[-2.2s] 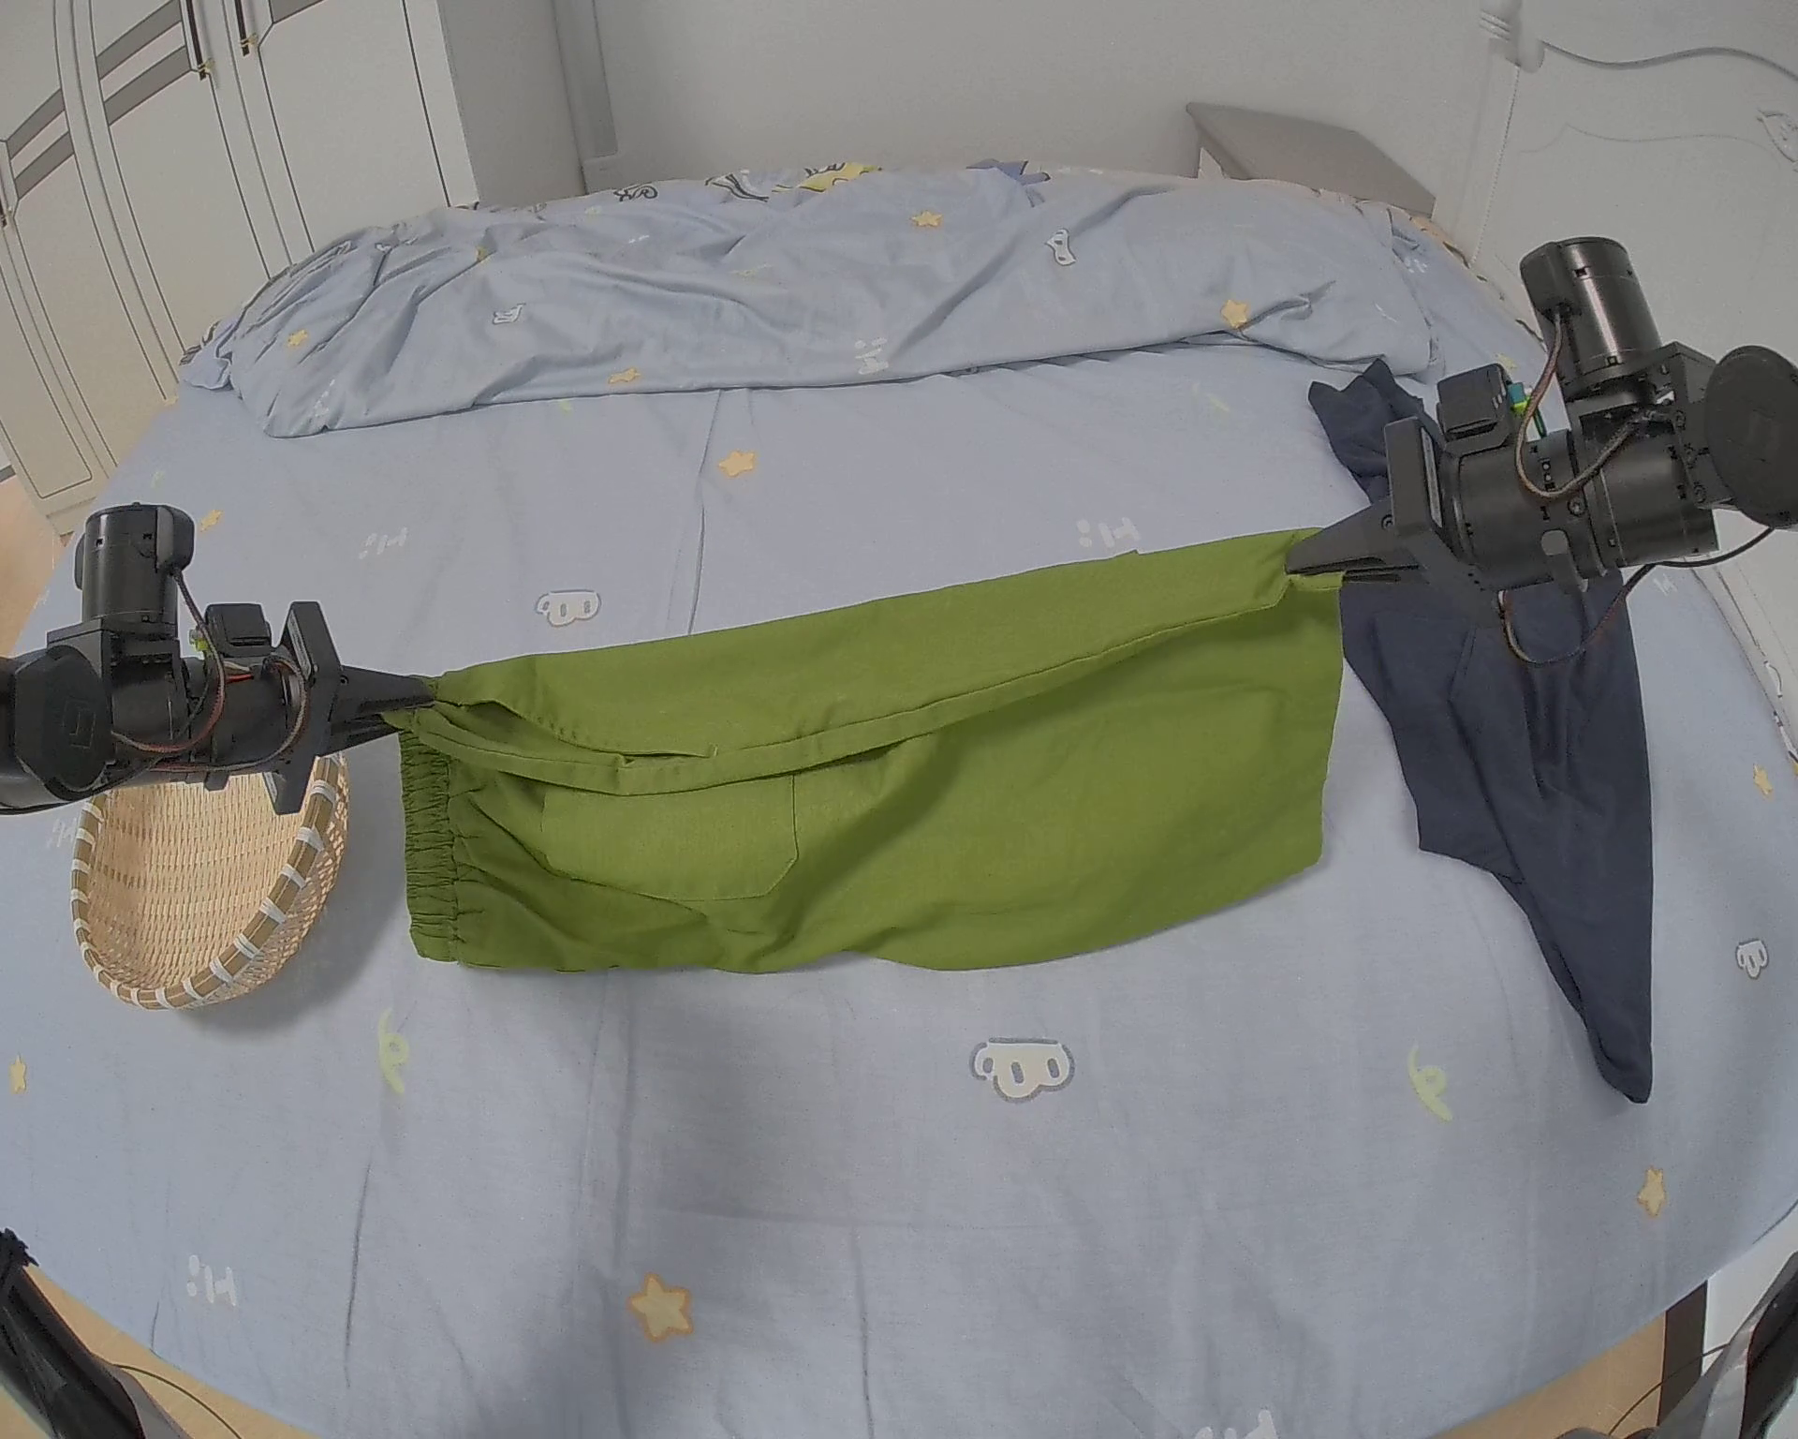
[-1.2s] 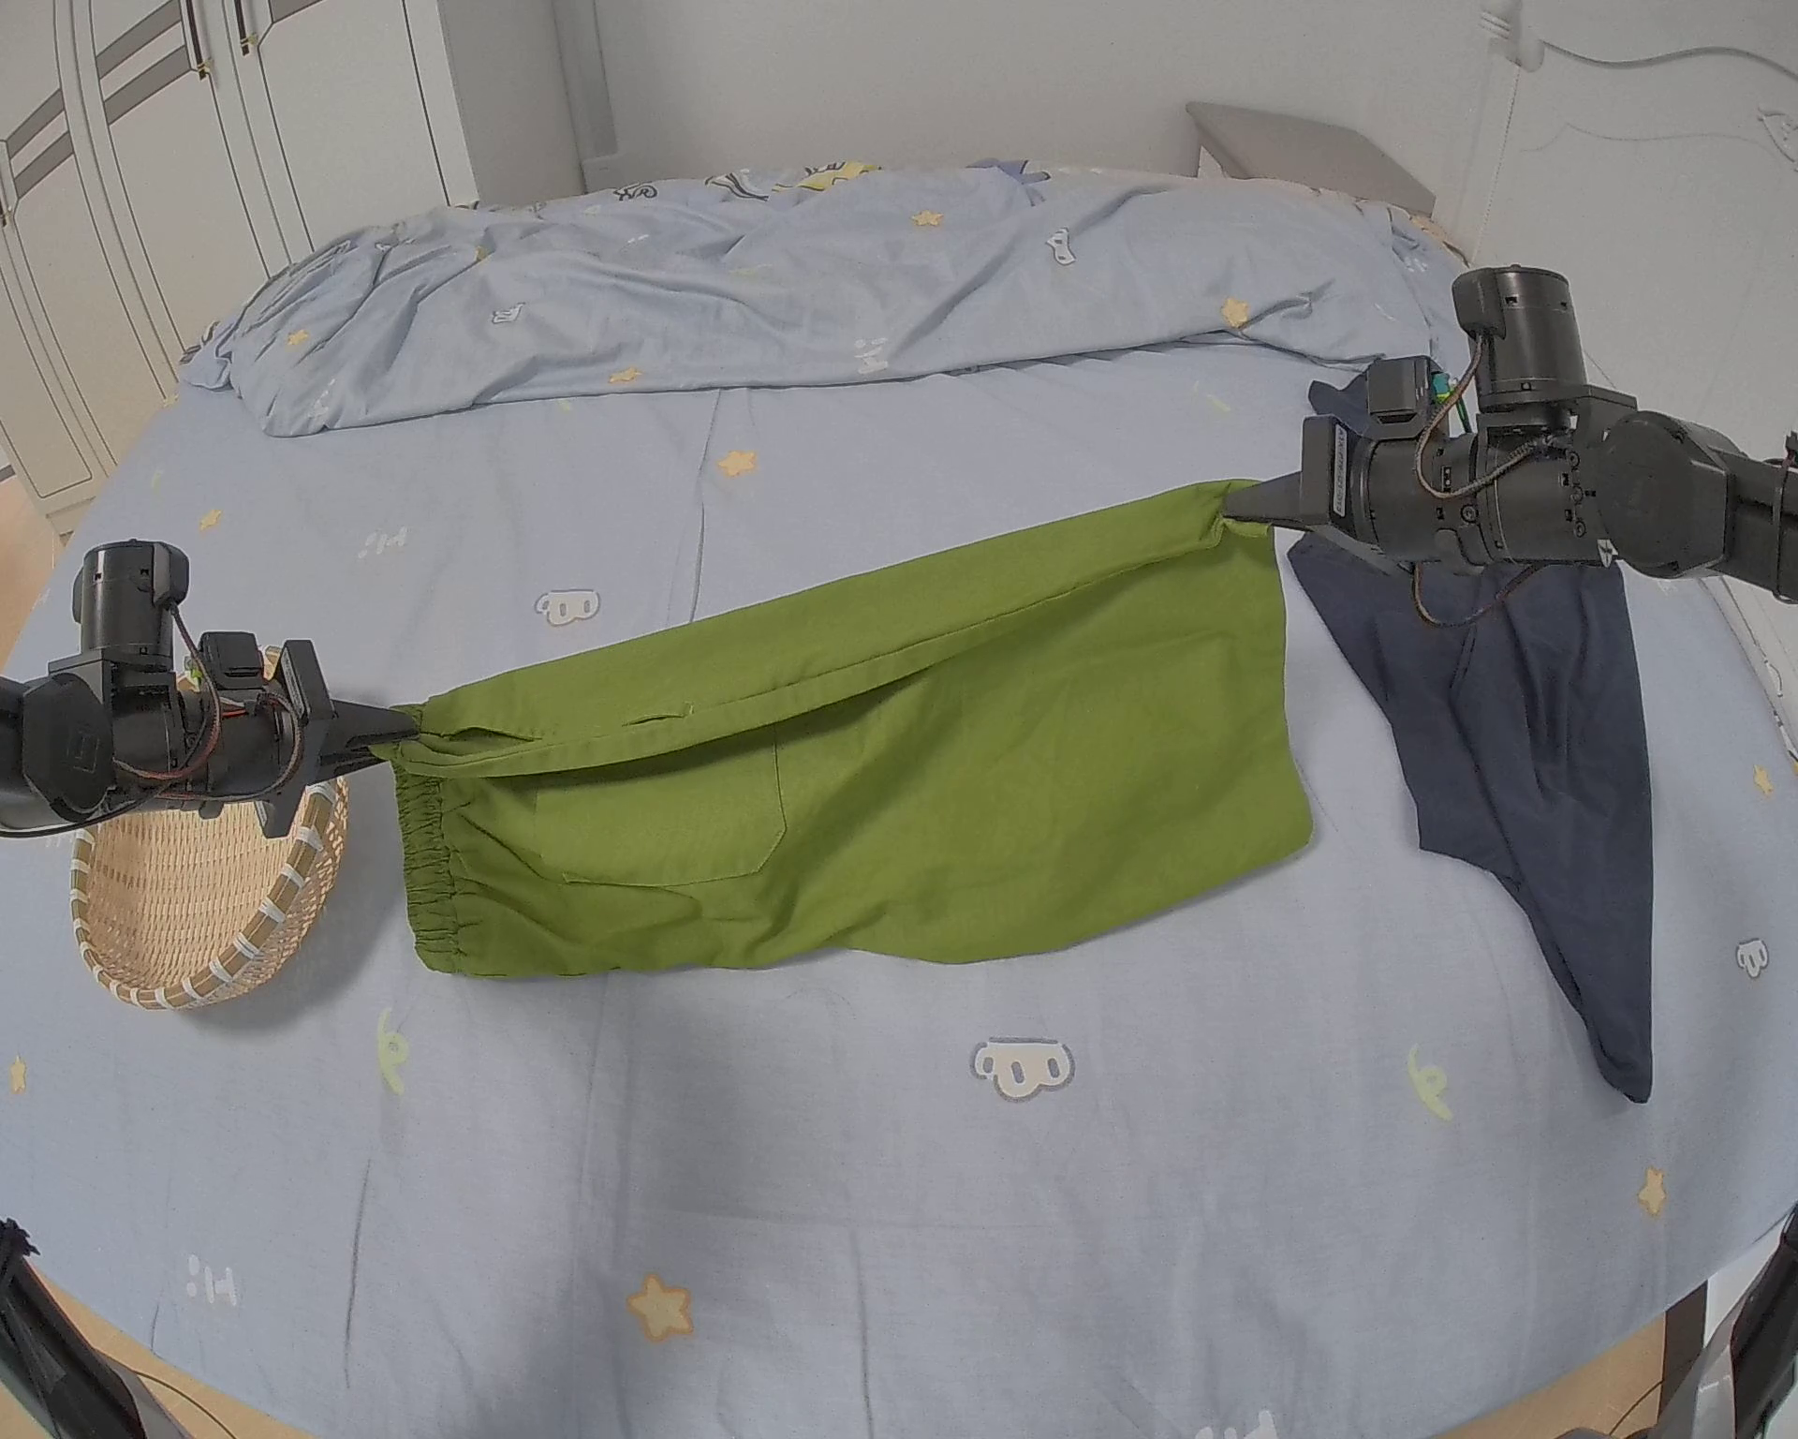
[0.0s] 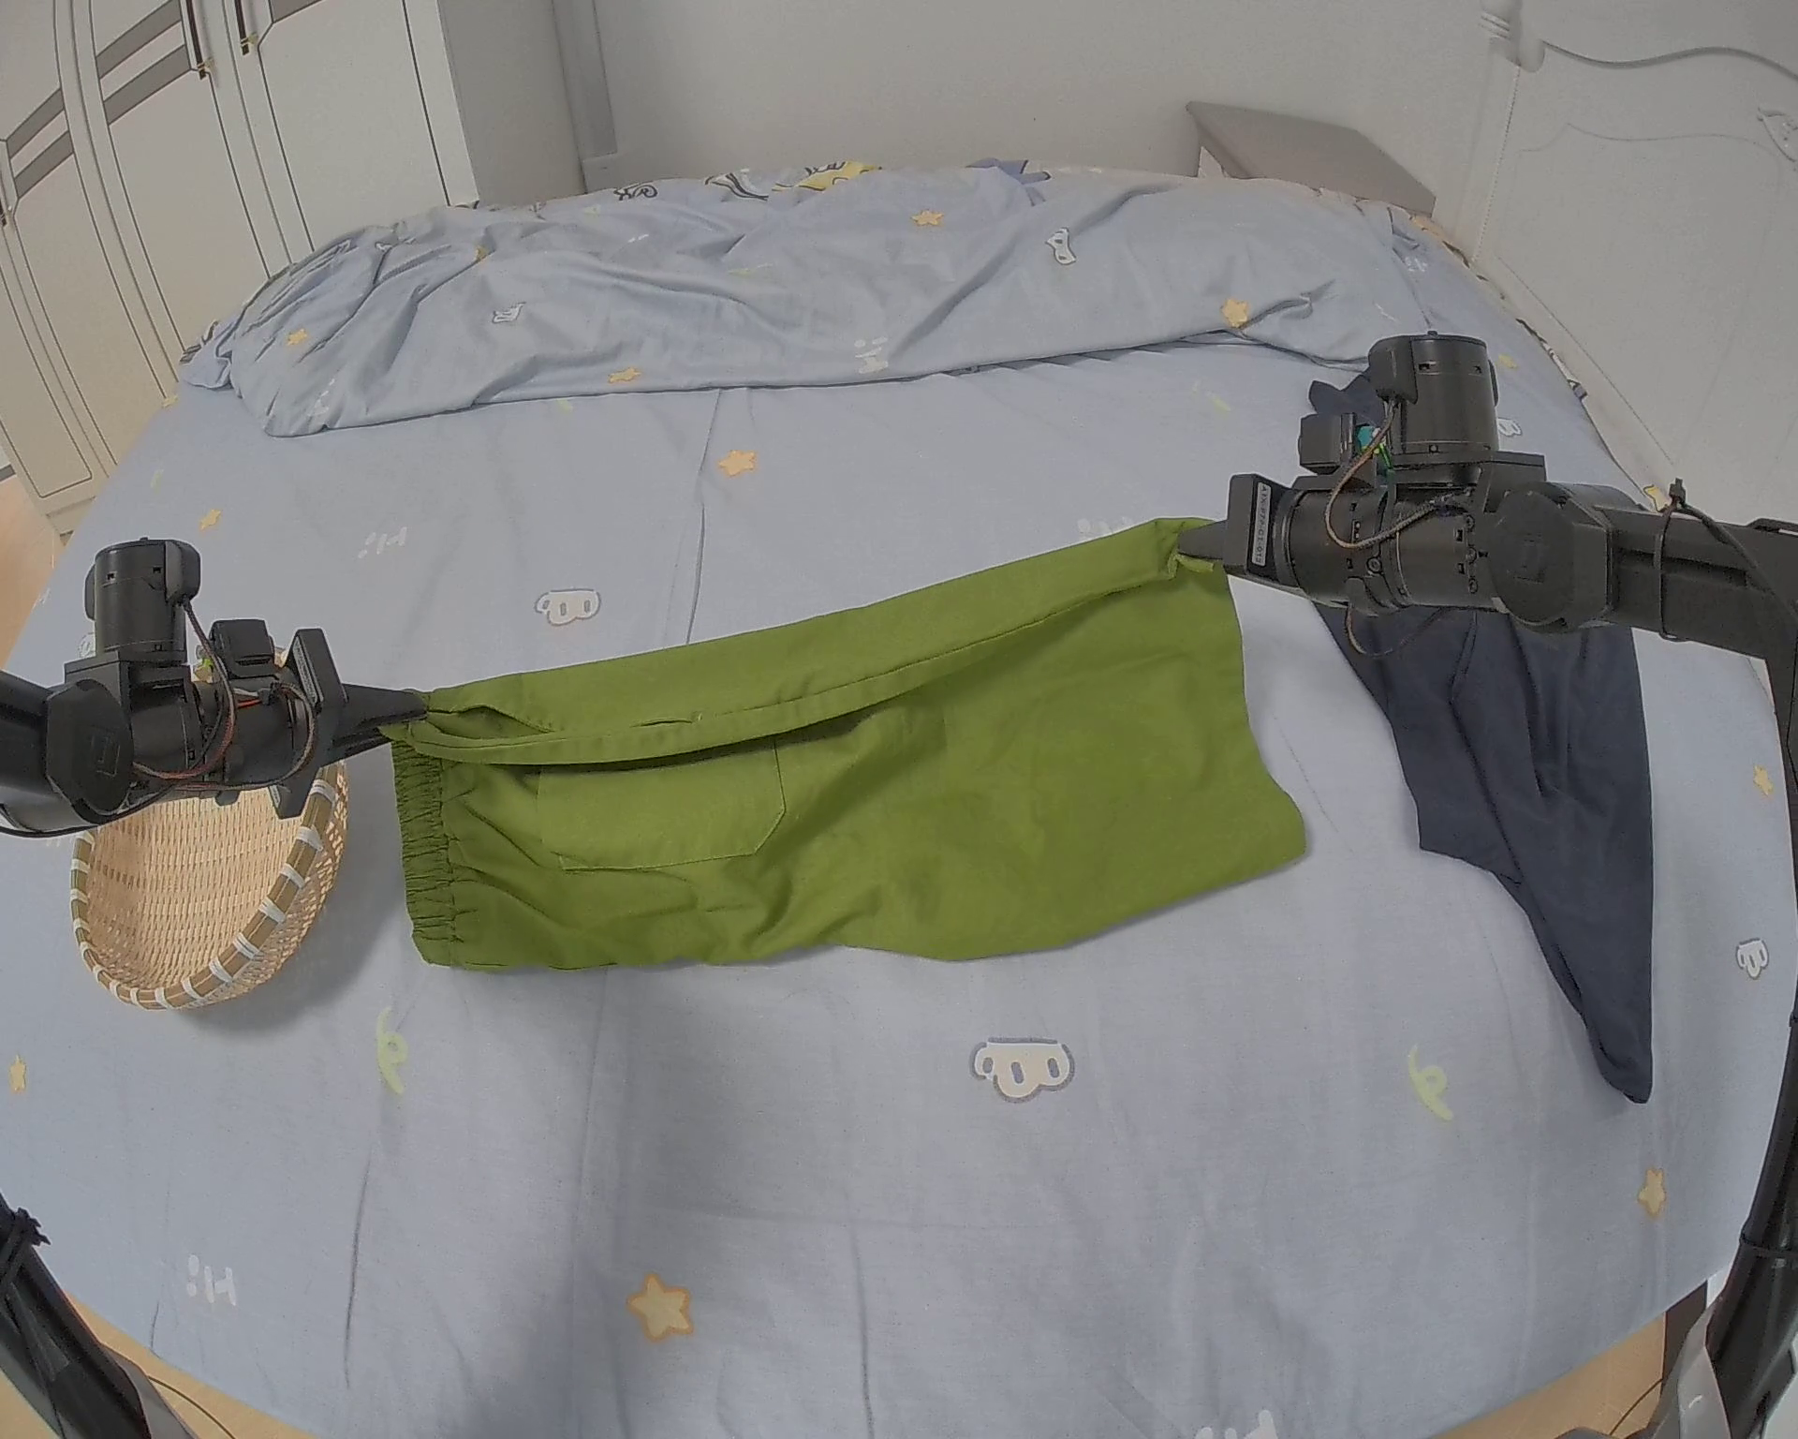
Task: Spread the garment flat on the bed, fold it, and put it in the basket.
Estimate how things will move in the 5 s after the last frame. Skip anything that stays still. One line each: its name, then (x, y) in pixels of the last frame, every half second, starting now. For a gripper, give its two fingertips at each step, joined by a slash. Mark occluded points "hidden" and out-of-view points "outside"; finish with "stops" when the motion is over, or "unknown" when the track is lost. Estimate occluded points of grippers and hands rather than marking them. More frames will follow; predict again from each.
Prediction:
robot's left gripper: (404, 703)/(410, 693) (405, 708)/(410, 698) (404, 714)/(412, 700) (390, 746)/(441, 650) (432, 665)/(472, 556) (452, 623)/(486, 518) (401, 664)/(439, 550) (383, 806)/(446, 730) (428, 844)/(498, 779) (456, 841)/(519, 761) (485, 824)/(511, 791)
robot's right gripper: (1172, 555)/(1180, 557) (1153, 558)/(1160, 559) (1137, 554)/(1145, 555) (1067, 570)/(1171, 587) (1076, 575)/(1186, 594) (1131, 581)/(1242, 604) (1169, 590)/(1279, 619) (1236, 614)/(1340, 658) (1223, 627)/(1328, 670) (1213, 639)/(1318, 680) (1215, 641)/(1319, 682)

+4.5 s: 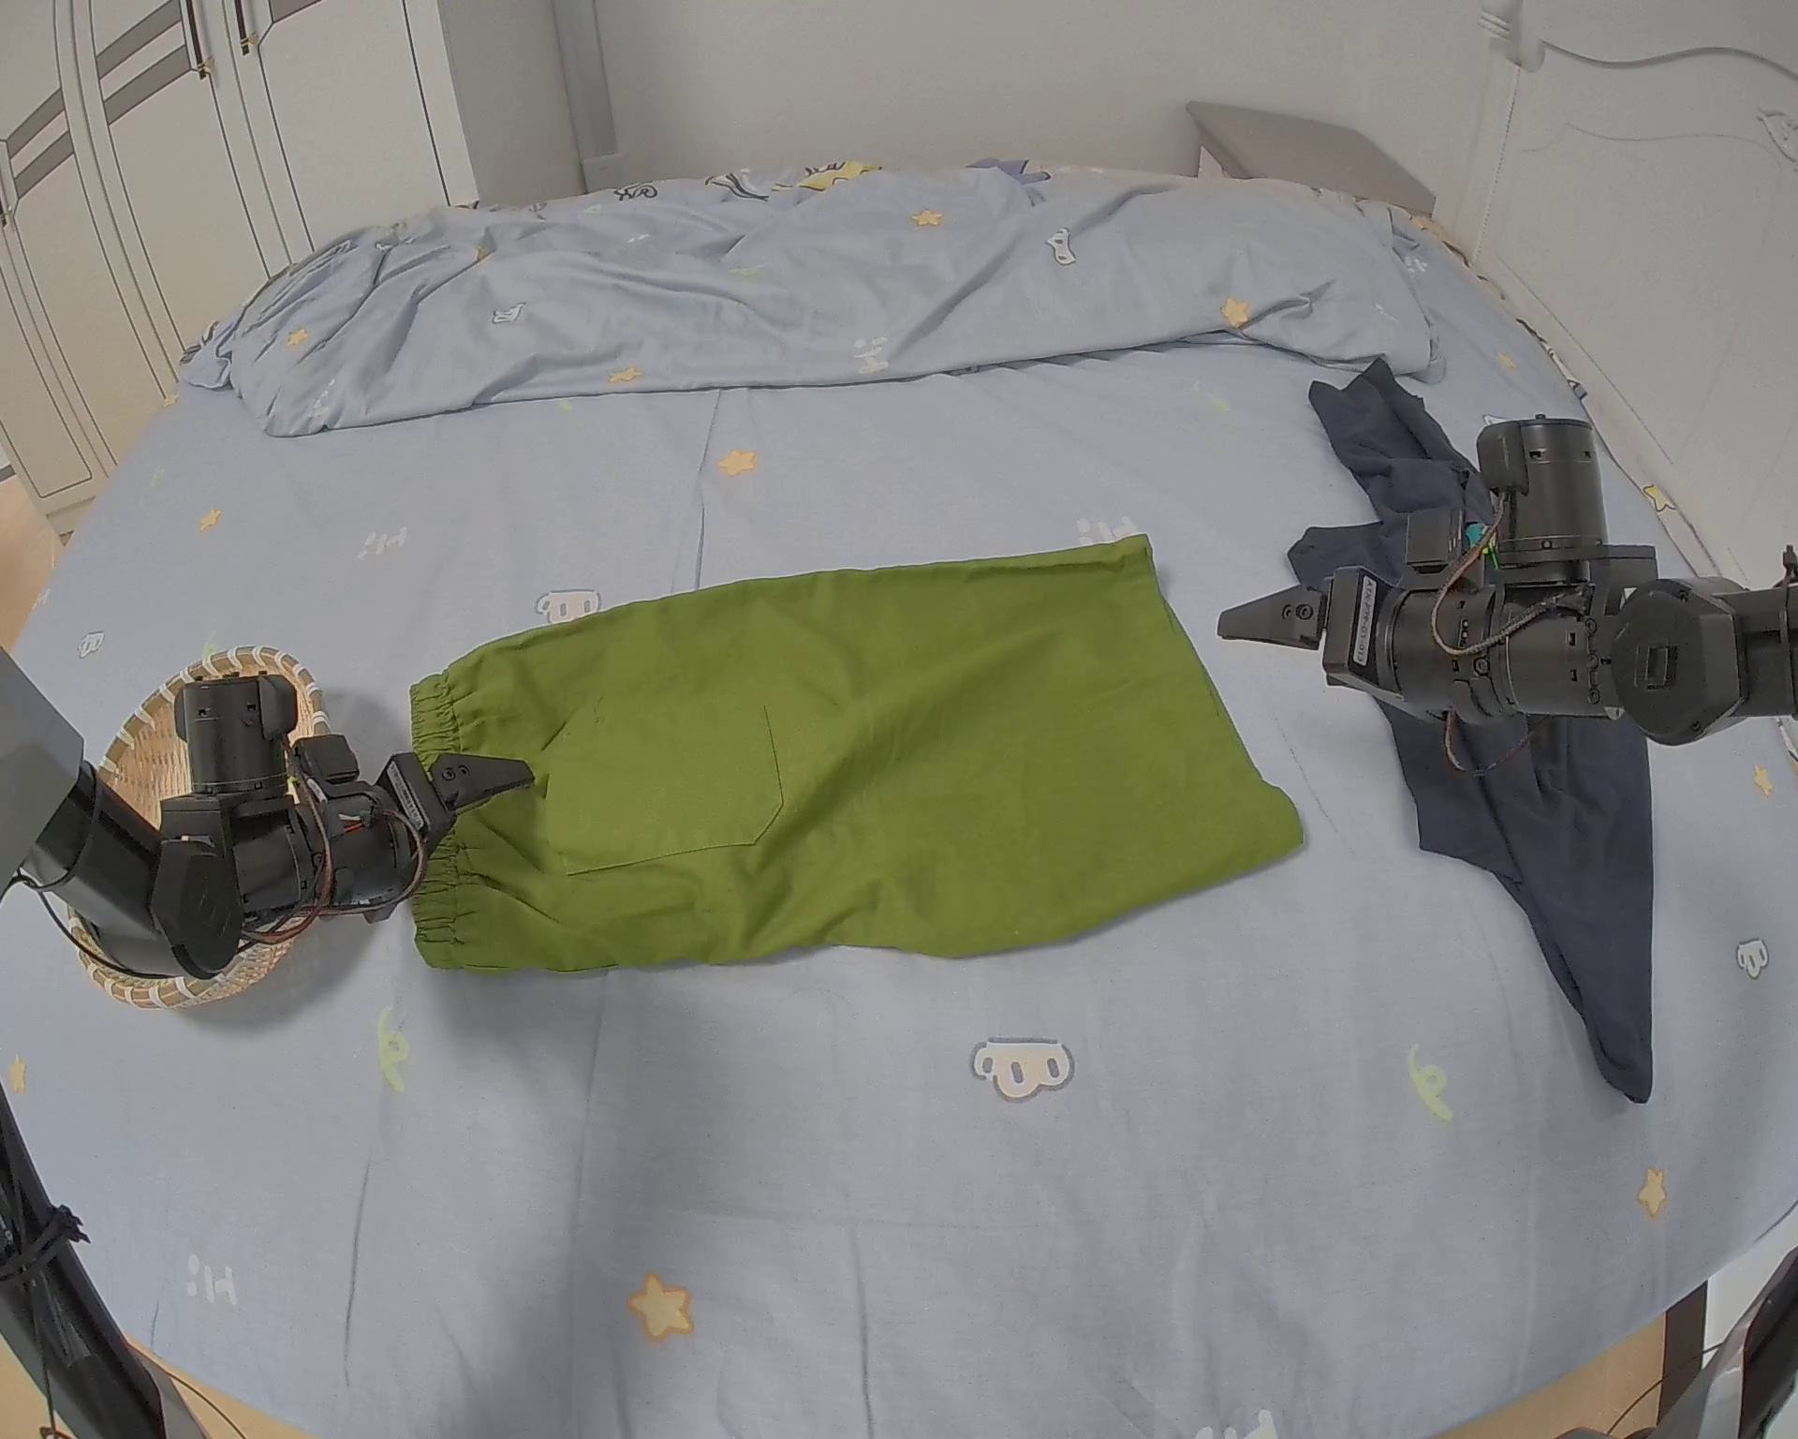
green shorts: (840, 762) (840, 762) (835, 762) (832, 762) (832, 762) (832, 762) (832, 762) (833, 764) (851, 811) (873, 935) (871, 1052)
robot's left gripper: (456, 841)/(519, 761) (485, 824)/(511, 791) (490, 784)/(500, 771) (494, 768)/(503, 756) (494, 768)/(503, 756) (494, 768)/(503, 755) (494, 768)/(503, 756) (491, 771)/(501, 759) (480, 809)/(491, 797) (468, 914)/(480, 903) (428, 1022)/(440, 1014)
robot's right gripper: (1213, 639)/(1318, 680) (1215, 641)/(1319, 682) (1226, 652)/(1328, 694) (1220, 705)/(1306, 747) (1180, 758)/(1251, 799) (1168, 787)/(1228, 828) (1203, 785)/(1217, 795) (1214, 798)/(1219, 801) (1271, 817)/(1277, 821) (1326, 1032)/(1331, 1034) (1338, 1189)/(1343, 1188)

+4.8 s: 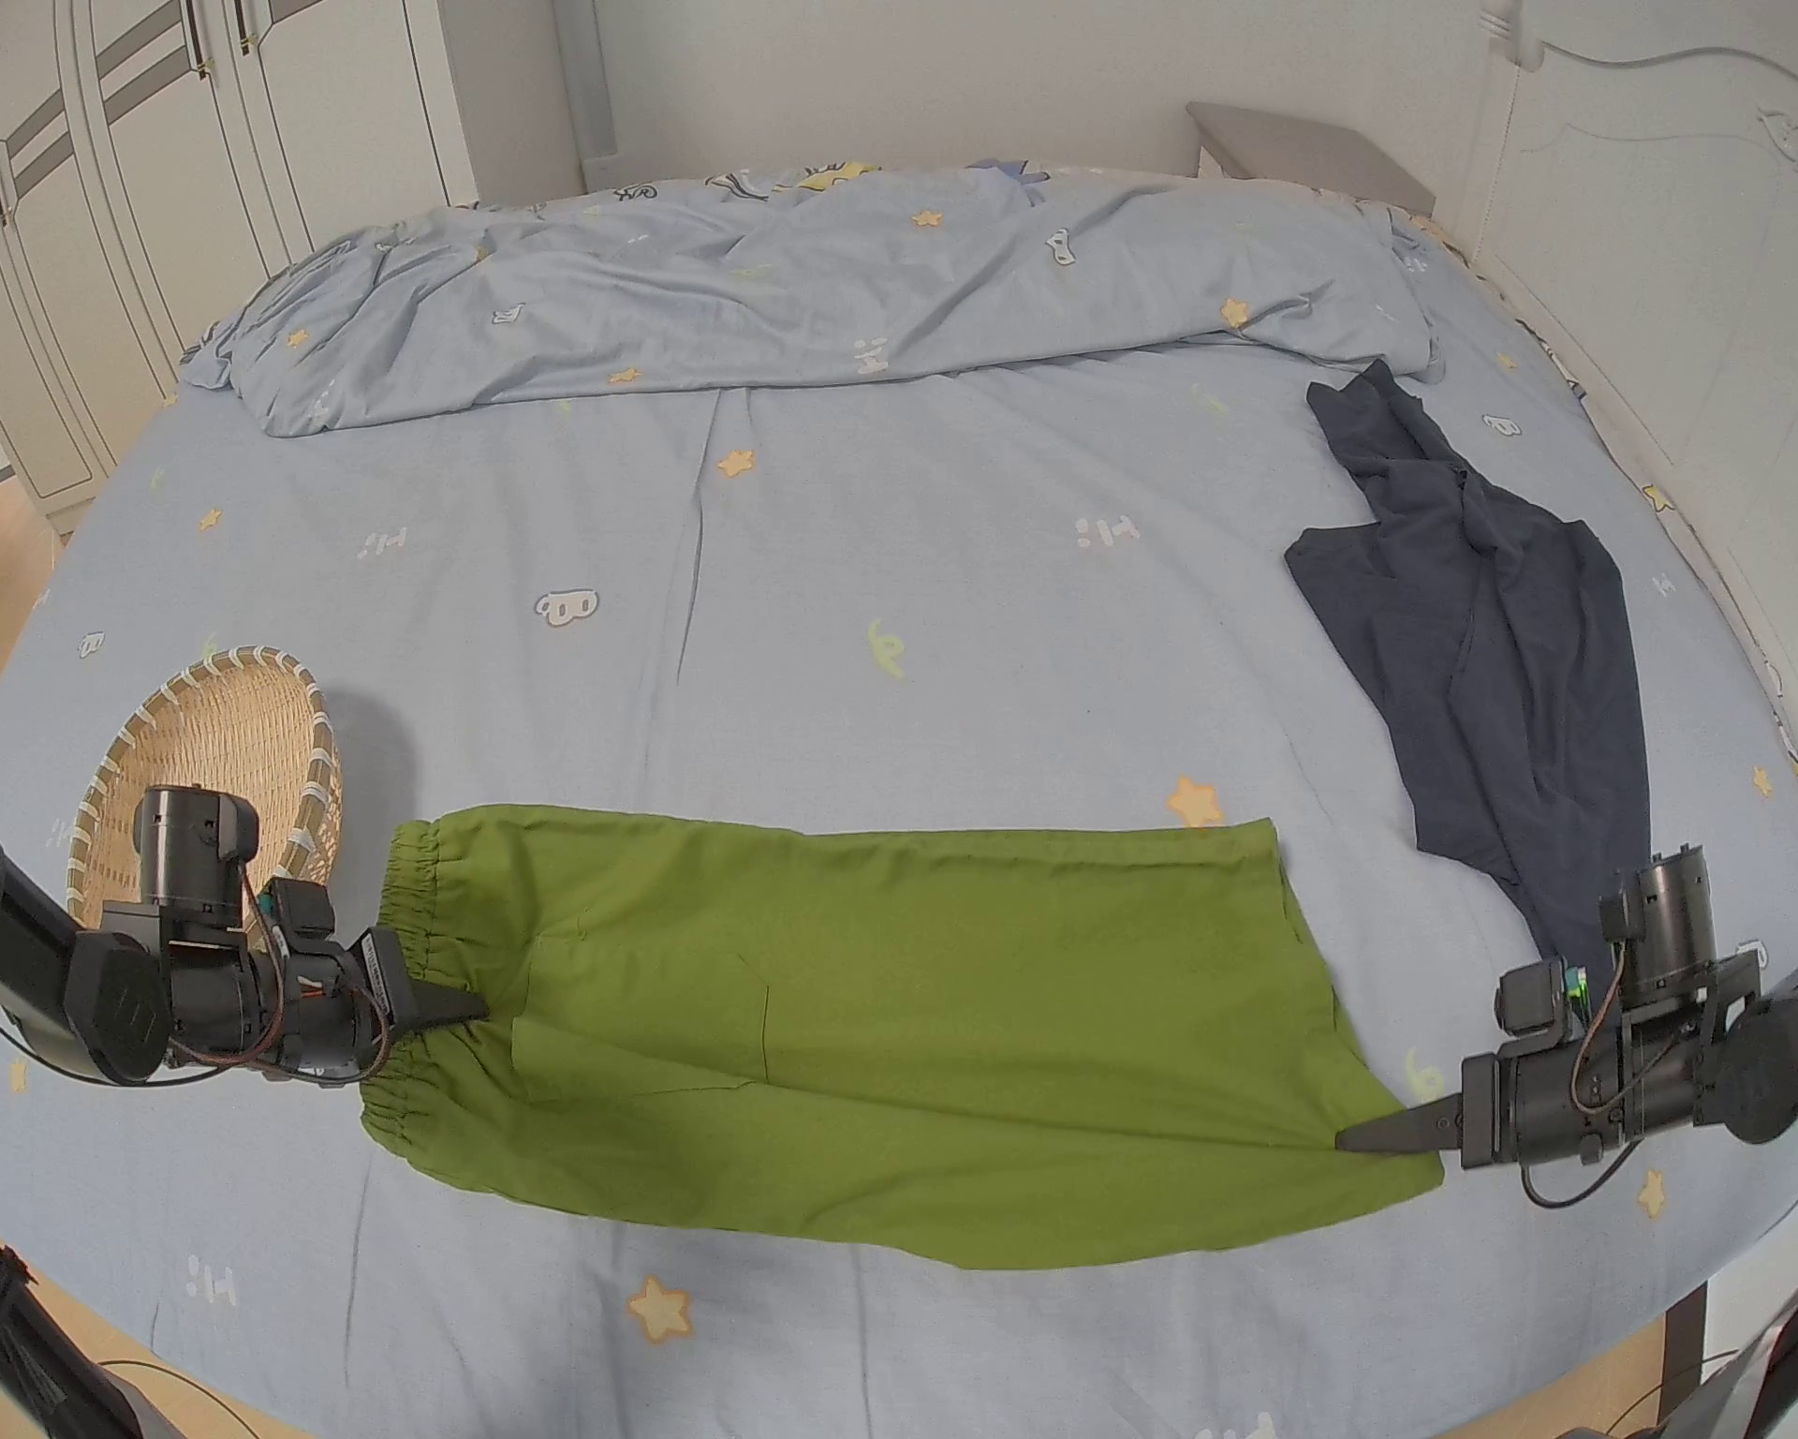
green shorts: (877, 1031) (863, 1082) (854, 1102) (806, 1106) (722, 1081) (756, 1083) (835, 1085) (915, 1112) (941, 1118) (947, 1123) (954, 1129)
robot's left gripper: (454, 997)/(467, 988) (422, 1036)/(434, 1028) (435, 1051)/(447, 1044) (362, 1017)/(376, 1012) (292, 955)/(306, 952) (406, 920)/(426, 921) (652, 962)/(684, 967) (889, 1054)/(924, 1055) (998, 1062)/(1032, 1061) (1034, 1084)/(1254, 1064) (863, 1017)/(1043, 955)
robot's right gripper: (1339, 1142)/(1344, 1143) (1334, 1205)/(1339, 1205) (1300, 1209)/(1361, 1198) (1331, 979)/(1403, 981) (1349, 921)/(1422, 926) (1351, 918)/(1423, 924) (1350, 921)/(1423, 926) (1348, 926)/(1421, 932) (1347, 930)/(1420, 935) (1344, 934)/(1420, 938) (1272, 989)/(1349, 972)

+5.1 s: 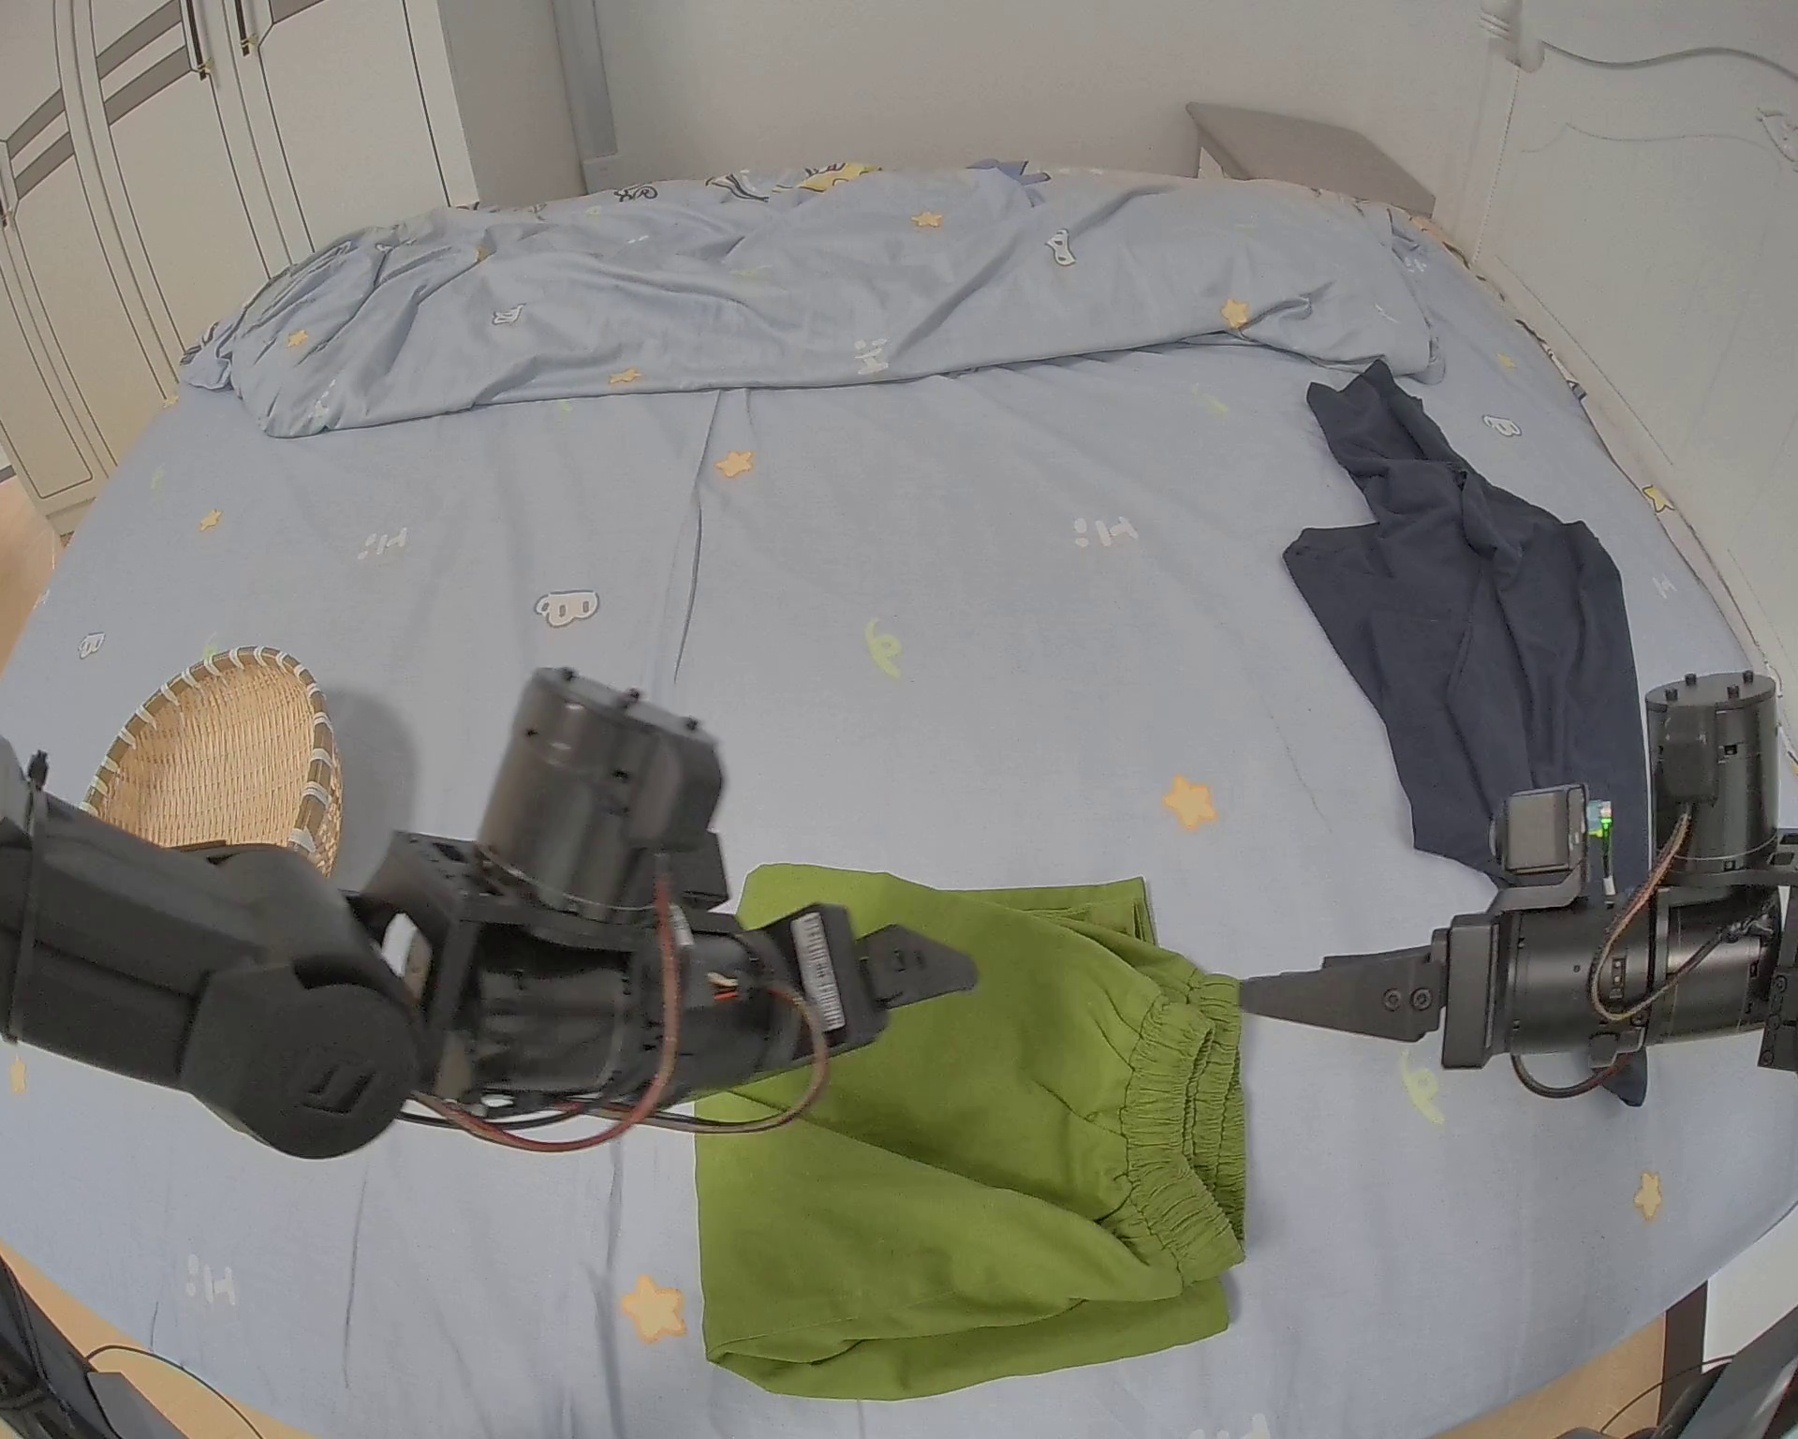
green shorts: (955, 1130) (955, 1130) (961, 1130) (972, 1133) (974, 1132) (976, 1128) (937, 1115) (836, 1033) (775, 985) (761, 975) (701, 891)
robot's left gripper: (799, 1019)/(965, 956) (679, 1003)/(803, 955) (696, 1035)/(817, 993) (745, 1077)/(855, 1046) (830, 1106)/(945, 1092) (892, 1115)/(906, 1114) (863, 1122)/(879, 1121) (765, 970)/(782, 971) (728, 942)/(745, 943) (739, 960)/(757, 964) (719, 941)/(736, 949)
robot's right gripper: (1234, 1004)/(1314, 978) (972, 1216)/(1081, 1152) (1009, 1317)/(1113, 1257) (1044, 1297)/(1134, 1253) (1048, 1298)/(1132, 1251) (1053, 1274)/(1137, 1227) (1160, 1056)/(1237, 1037) (1250, 948)/(1322, 951) stops

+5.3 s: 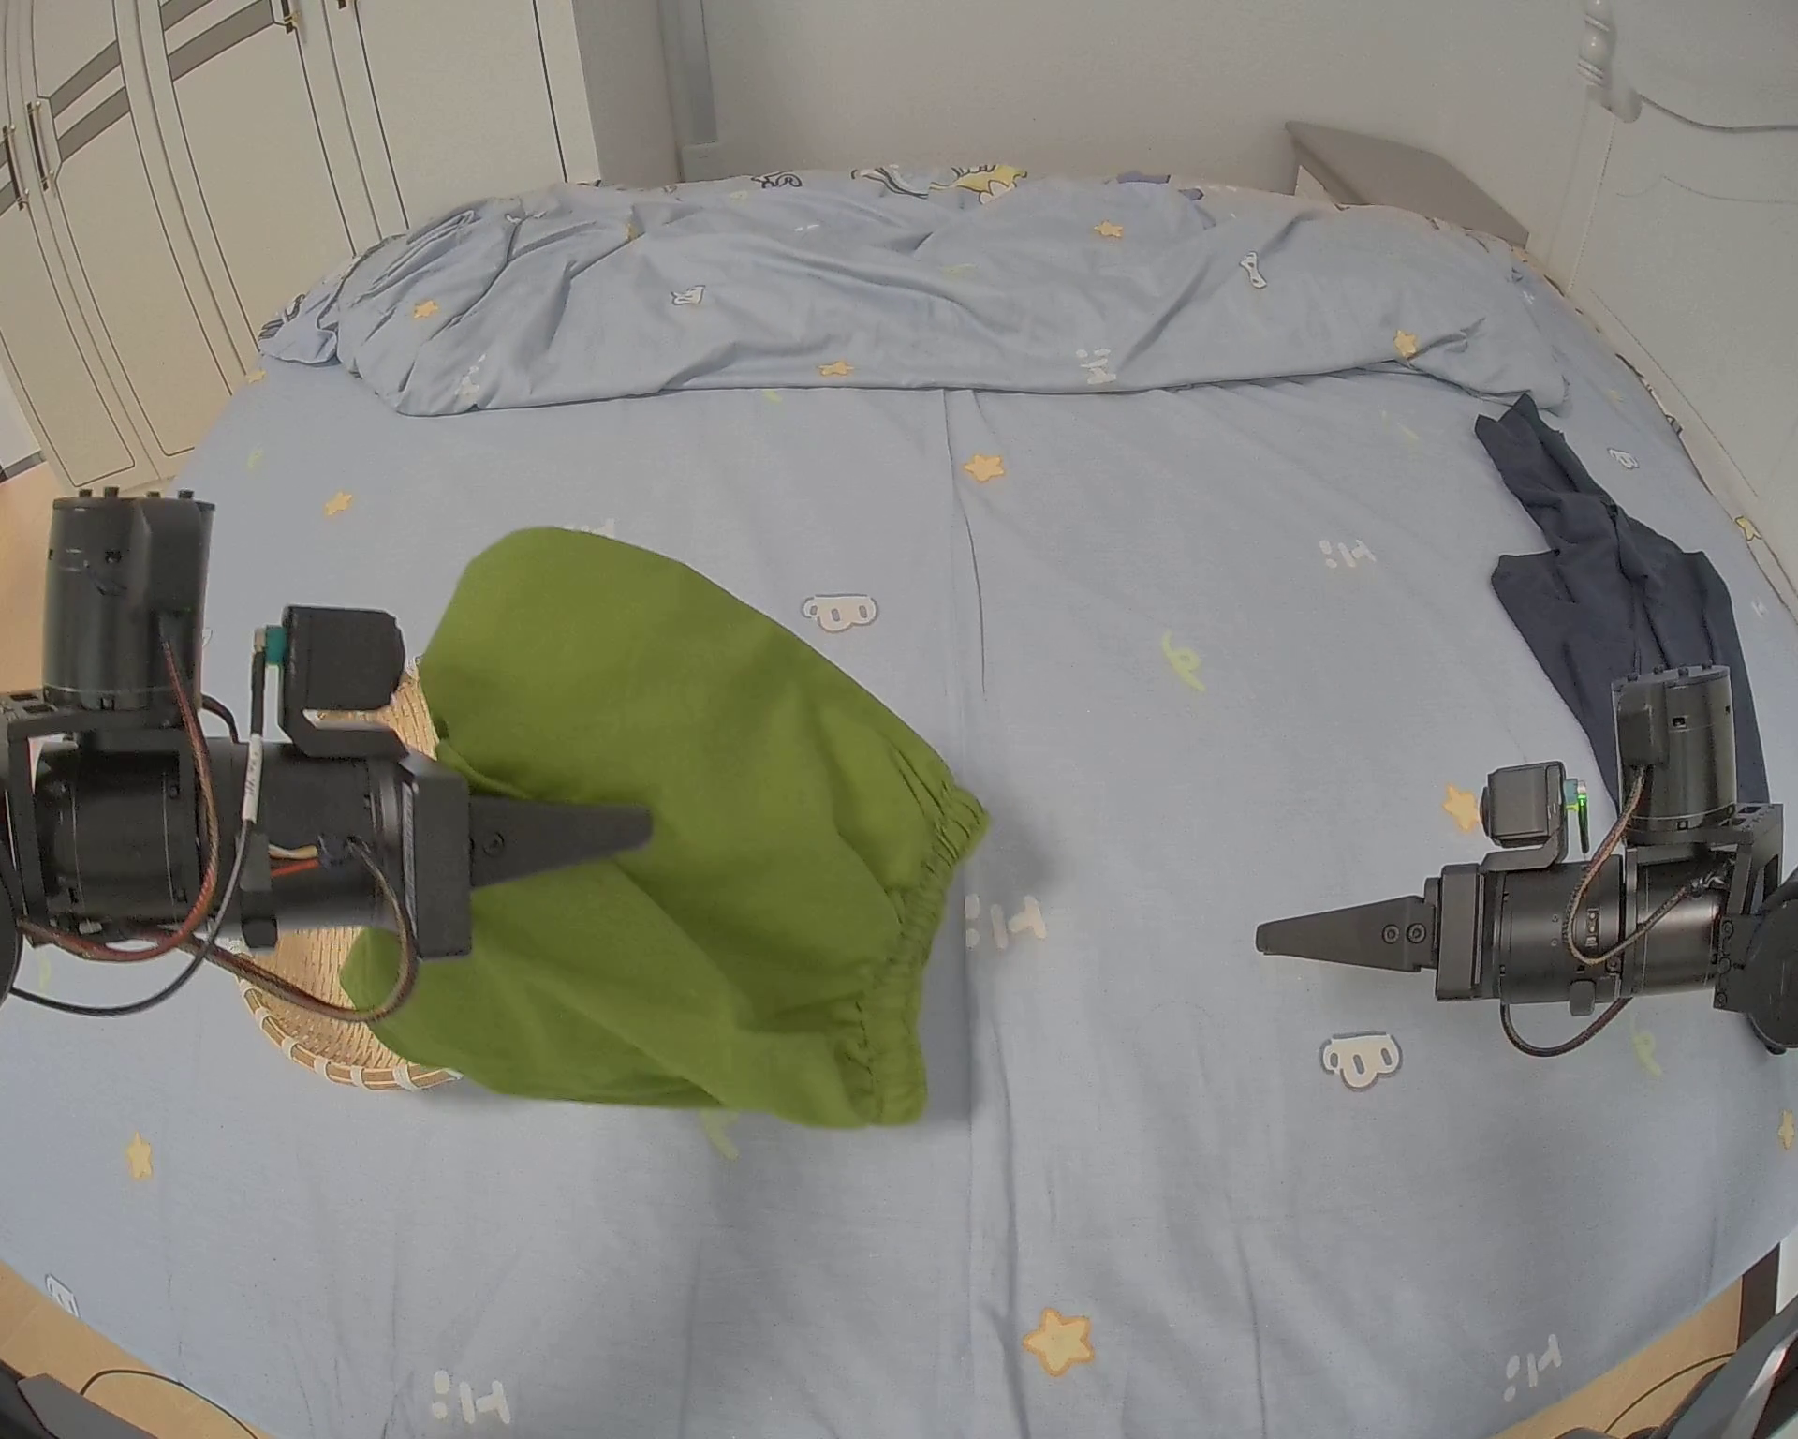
green shorts: (666, 840) (489, 663) (449, 795) (440, 828) stops
robot's left gripper: (618, 787)/(633, 793) (398, 563)/(408, 560) (328, 714)/(336, 708) (368, 889)/(378, 884) (337, 848)/(400, 816) (239, 764)/(324, 717) (155, 782)/(239, 747) (77, 1083)/(153, 1157) (107, 1228)/(236, 1298) (81, 1211)/(211, 1270) (83, 1207)/(213, 1280)
robot's right gripper: (1251, 948)/(1322, 950) (1250, 953)/(1321, 953) (1241, 968)/(1312, 964) (1234, 982)/(1306, 974) (1232, 985)/(1304, 977) (1232, 987)/(1305, 978) (1365, 1056)/(1442, 990) (1558, 1250)/(1625, 1134) (1621, 1301)/(1697, 1192) (1708, 1177)/(1788, 1133) (1689, 1208)/(1784, 1142)

